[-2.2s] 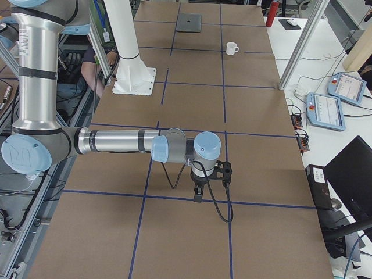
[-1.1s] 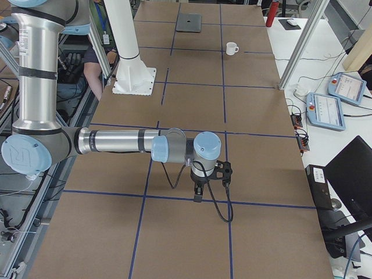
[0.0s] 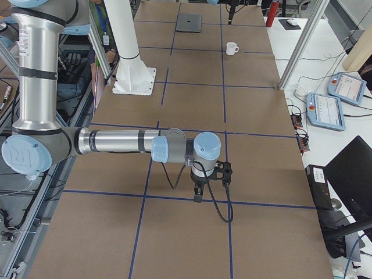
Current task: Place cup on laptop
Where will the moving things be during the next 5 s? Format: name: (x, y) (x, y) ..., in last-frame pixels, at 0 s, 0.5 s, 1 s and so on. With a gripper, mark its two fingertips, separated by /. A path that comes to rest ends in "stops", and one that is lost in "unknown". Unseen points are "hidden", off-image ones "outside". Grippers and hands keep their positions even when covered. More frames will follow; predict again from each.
white mug: (231, 49) (231, 49) (231, 49) (231, 49) (231, 49) (231, 49) (231, 49) (233, 44) (230, 34) (218, 23) (205, 18)
right gripper: (230, 24)/(230, 22) (233, 36)/(233, 33) (235, 47)/(235, 44) (236, 50)/(236, 47) (236, 51)/(236, 48) (237, 51)/(237, 49) (237, 51)/(237, 50) (240, 46)/(240, 45) (236, 36)/(236, 35) (224, 25)/(224, 24) (211, 20)/(211, 19)

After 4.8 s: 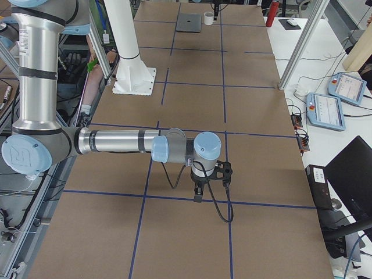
white mug: (209, 19) (200, 18) (191, 17) stops
right gripper: (215, 20)/(215, 19) (205, 19)/(205, 18) (196, 19)/(196, 17) (196, 19)/(196, 17) (195, 19)/(195, 17) outside outside outside outside outside outside

